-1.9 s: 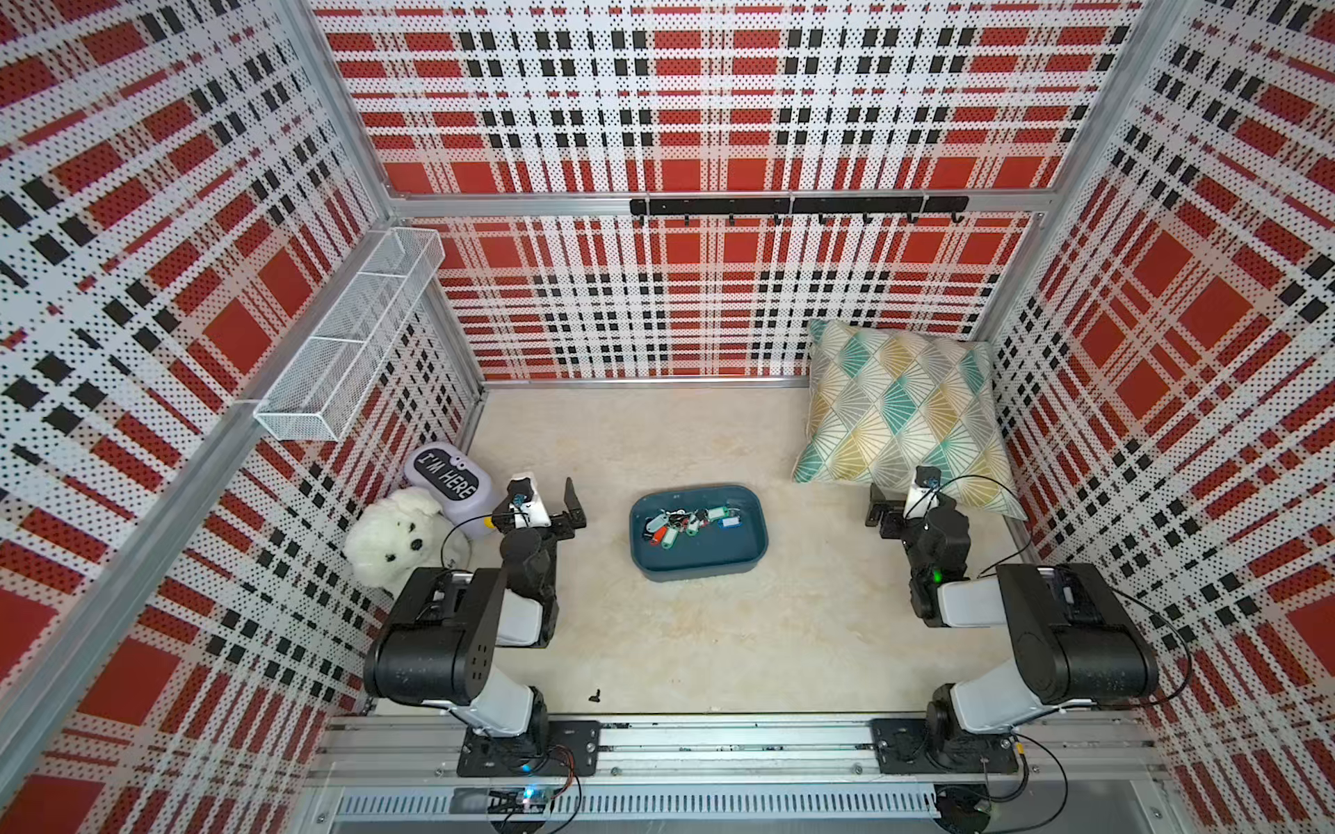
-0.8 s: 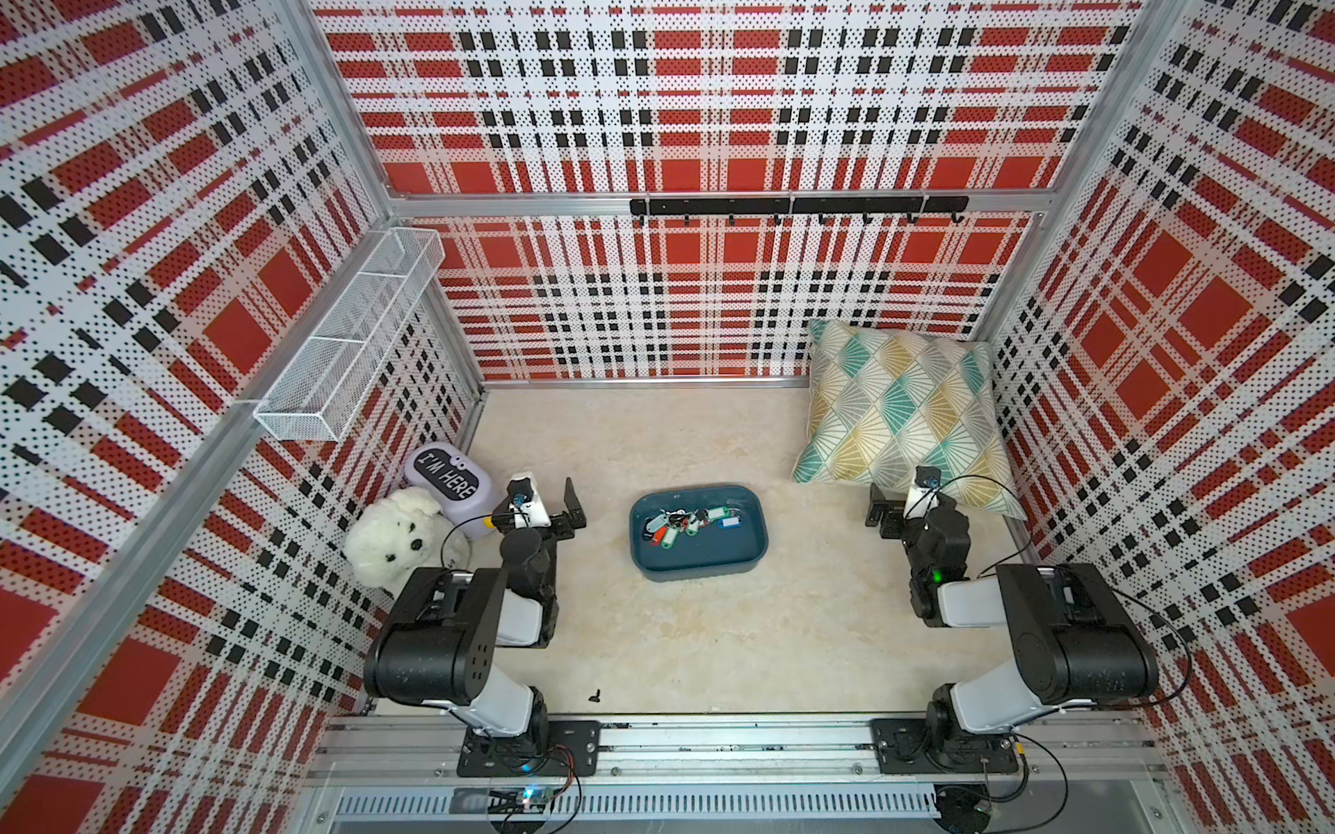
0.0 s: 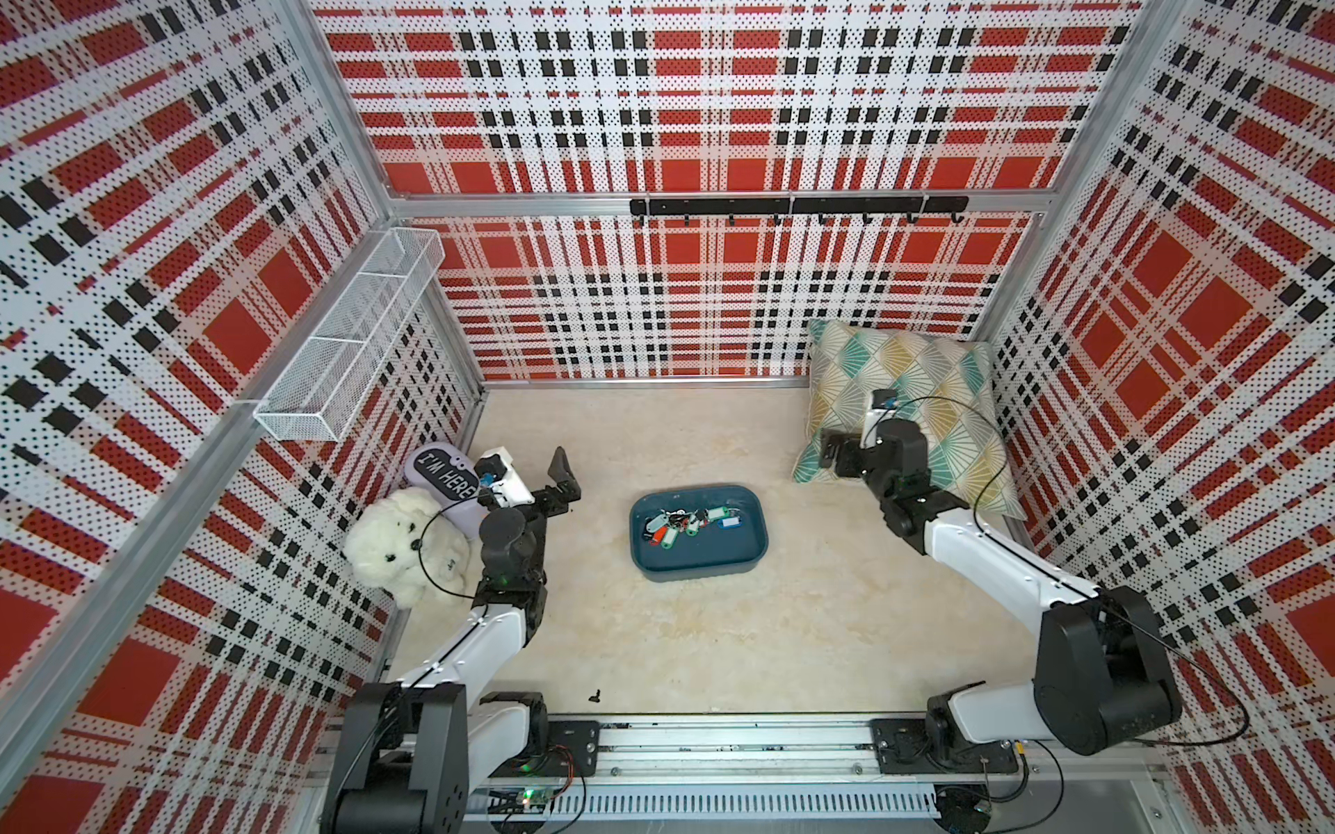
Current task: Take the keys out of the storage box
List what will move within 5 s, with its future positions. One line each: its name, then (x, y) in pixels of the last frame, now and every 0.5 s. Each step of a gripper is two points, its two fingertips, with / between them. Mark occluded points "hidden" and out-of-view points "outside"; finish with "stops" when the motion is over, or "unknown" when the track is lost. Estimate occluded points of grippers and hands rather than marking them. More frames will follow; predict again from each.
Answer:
robot's left gripper: (510, 465)/(561, 451) (518, 476)/(566, 460) (539, 465)/(590, 452) (545, 467)/(597, 457) (548, 468)/(600, 459) (550, 468)/(601, 460) (569, 467)/(619, 462) (601, 476)/(646, 472) (602, 499)/(644, 488) (633, 506)/(643, 503) (636, 490)/(647, 486)
robot's right gripper: (822, 432)/(872, 434) (718, 474)/(764, 457) (698, 512)/(732, 497) (703, 523)/(718, 517) (700, 521)/(710, 516) (705, 521)/(708, 520) (708, 502)/(710, 501) (711, 506)/(713, 505) (720, 508)/(752, 494) (751, 521)/(768, 516) (758, 507)/(764, 506)

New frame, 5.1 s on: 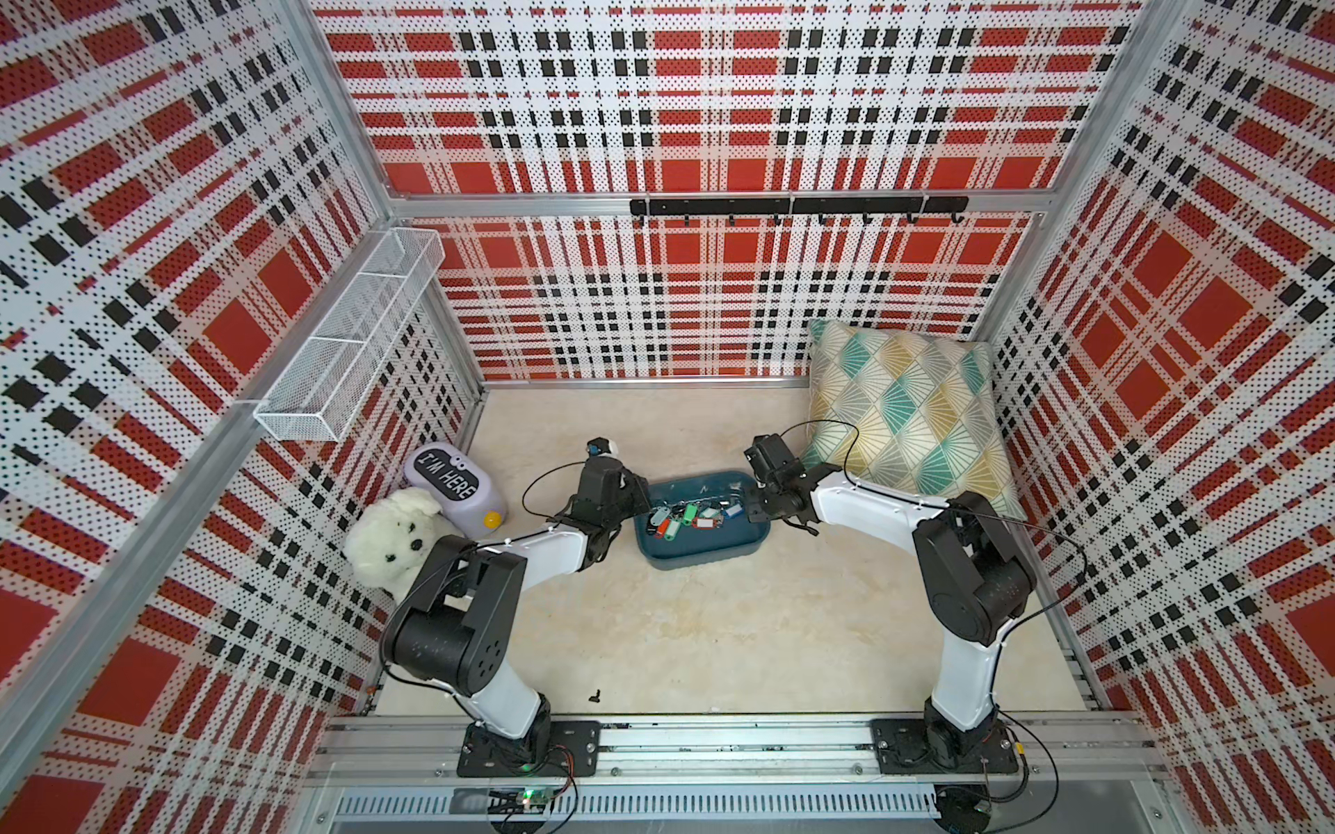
teal storage box: (701, 519) (701, 505) (699, 491) (701, 478) stops
key with light green tag: (711, 511) (713, 499) (711, 487) (713, 474) (713, 473) (711, 473) (711, 473) (711, 473) (713, 467) hidden hidden
key with red tag: (663, 525) (665, 512) (663, 497) (665, 485) stops
key with black tag: (678, 509) (680, 497) (680, 483) (682, 470) stops
robot's left gripper: (636, 486)/(646, 483) (618, 482)/(644, 472) (640, 495)/(648, 492) (634, 476)/(657, 467) (565, 463)/(607, 447) (554, 474)/(597, 460) (554, 473)/(597, 458) (554, 473)/(596, 459) (553, 473)/(596, 459) (561, 473)/(604, 461) (601, 459)/(647, 455)
robot's right gripper: (758, 503)/(763, 502) (760, 496)/(765, 495) (757, 484)/(762, 484) (749, 468)/(772, 467) (710, 443)/(734, 438) (707, 467)/(725, 463) (710, 471)/(724, 469) (717, 466)/(719, 466) (719, 449)/(722, 449) (717, 462)/(719, 461) (734, 538)/(736, 538)

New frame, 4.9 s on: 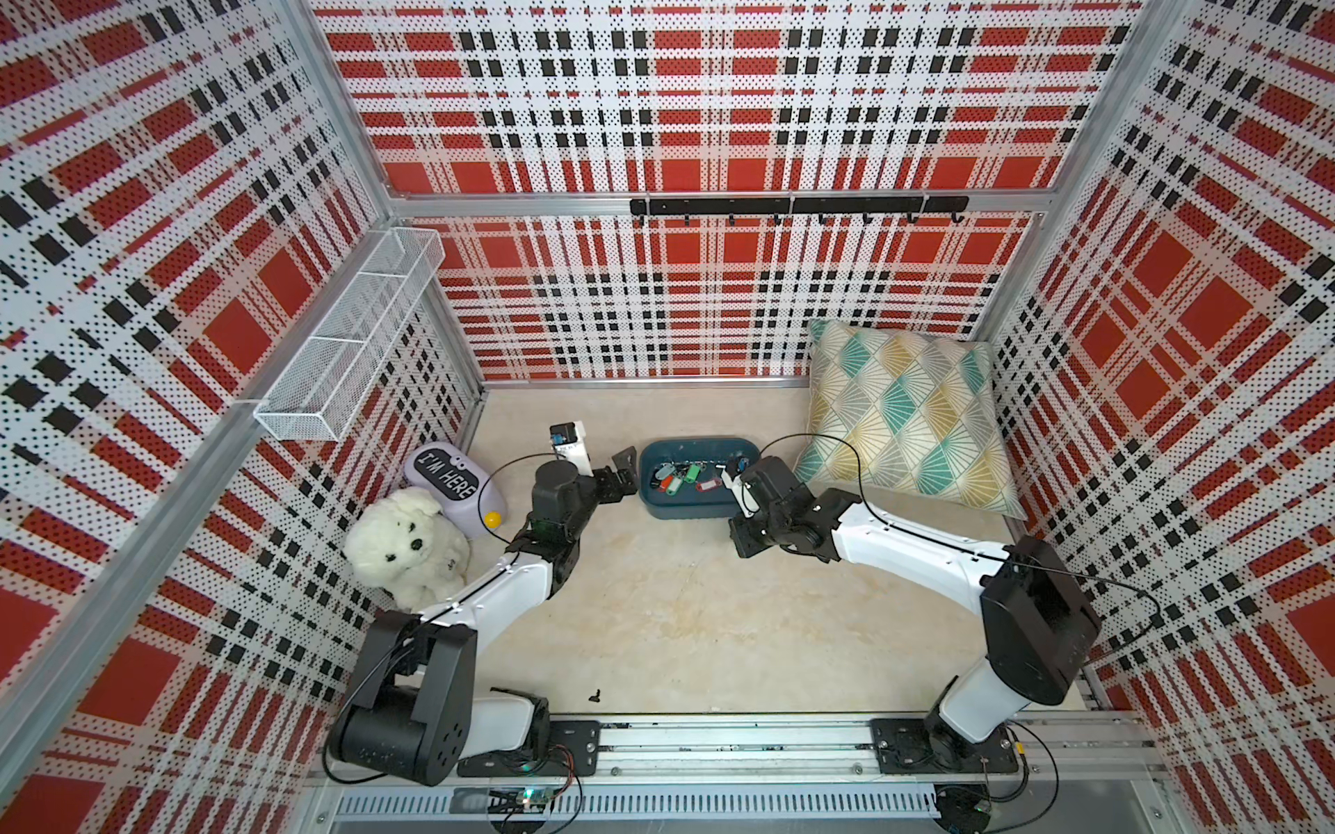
robot's left gripper: (589, 457)/(634, 451) (620, 453)/(667, 451) (604, 450)/(651, 446) (666, 437)/(706, 435) (668, 436)/(696, 432) (666, 443)/(701, 439) (677, 462)/(713, 459) (668, 481)/(696, 477) (667, 455)/(694, 453) (668, 457)/(688, 456) (683, 465)/(709, 466)
robot's right gripper: (732, 531)/(734, 531) (742, 534)/(746, 532) (725, 499)/(768, 484) (771, 471)/(823, 464) (795, 458)/(846, 455) (792, 459)/(843, 456) (793, 464)/(844, 462) (796, 465)/(847, 465) stops

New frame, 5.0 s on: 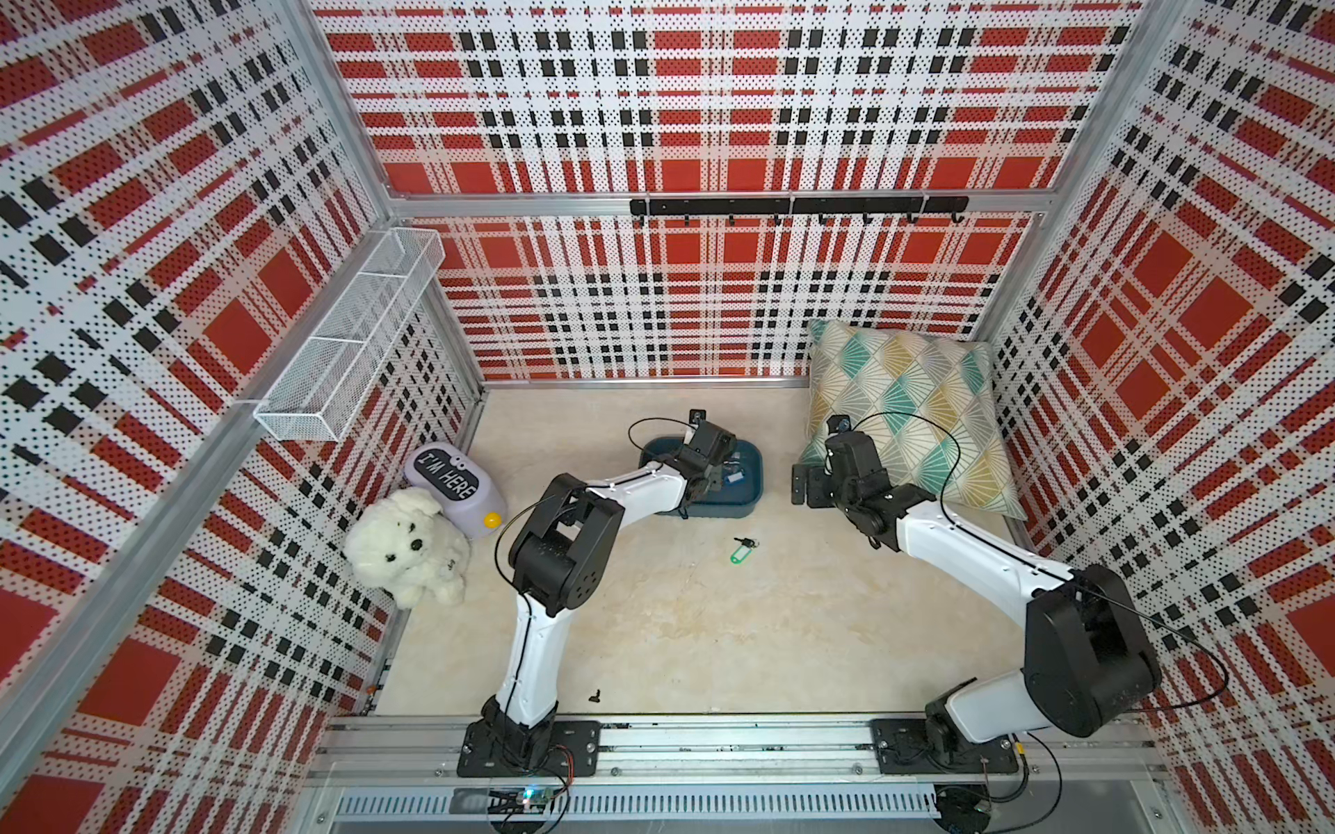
robot's left gripper: (683, 465)/(709, 466) (675, 470)/(695, 469) (687, 462)/(687, 462) (688, 446)/(689, 446) (685, 452)/(686, 452) (682, 457)/(685, 457) (674, 452)/(694, 450) (678, 466)/(689, 465) (683, 463)/(684, 463) (682, 436)/(683, 436) (695, 494)/(696, 494)

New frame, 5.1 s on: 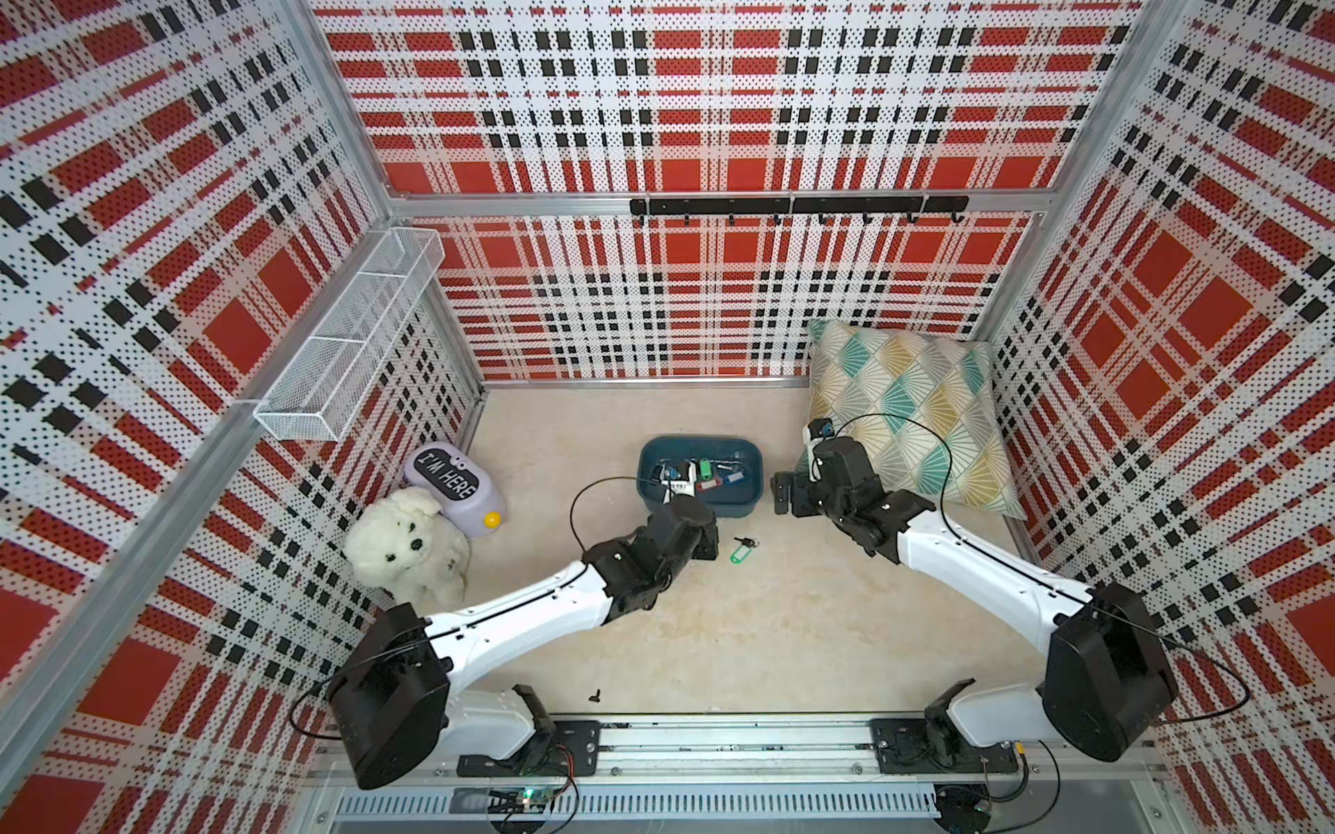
robot's left gripper: (702, 512)/(702, 512) (701, 538)/(702, 538) (692, 539)/(705, 539) (615, 462)/(662, 450) (602, 473)/(644, 460) stops
robot's right gripper: (772, 483)/(822, 478) (772, 500)/(823, 494) (775, 501)/(826, 496) (710, 468)/(755, 456) (677, 463)/(711, 452) (678, 458)/(706, 451) (681, 465)/(702, 459) (691, 464)/(694, 463) (691, 465)/(695, 464) (669, 460)/(693, 454) (675, 465)/(693, 462)

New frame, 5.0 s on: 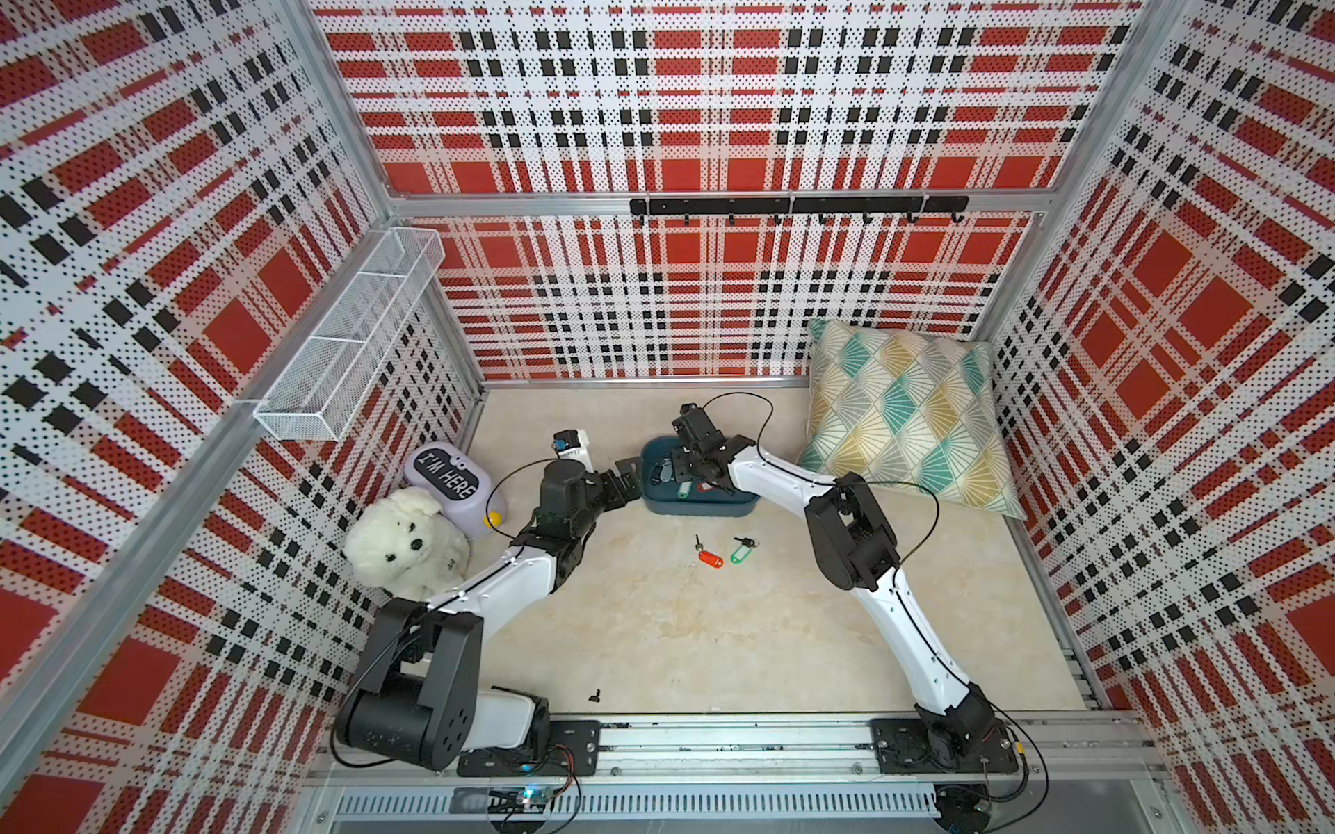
key with black tag: (682, 469) (682, 469) (689, 466) (702, 462) hidden hidden hidden (753, 594) stops
robot's left gripper: (597, 474)/(639, 461) (596, 474)/(637, 461) (596, 474)/(637, 461) (597, 469)/(639, 457) (620, 470)/(663, 463) (642, 475)/(687, 471) (650, 463)/(696, 459) (691, 443)/(736, 440) (692, 455)/(727, 451) (697, 457)/(731, 453) (710, 461)/(723, 460)
robot's right gripper: (675, 465)/(693, 462) (682, 459)/(685, 459) (687, 455)/(689, 455) (695, 443)/(698, 443) (723, 496)/(726, 495) (755, 586)/(758, 585) (739, 589)/(760, 581) (772, 504)/(827, 496) (795, 497)/(848, 494) stops

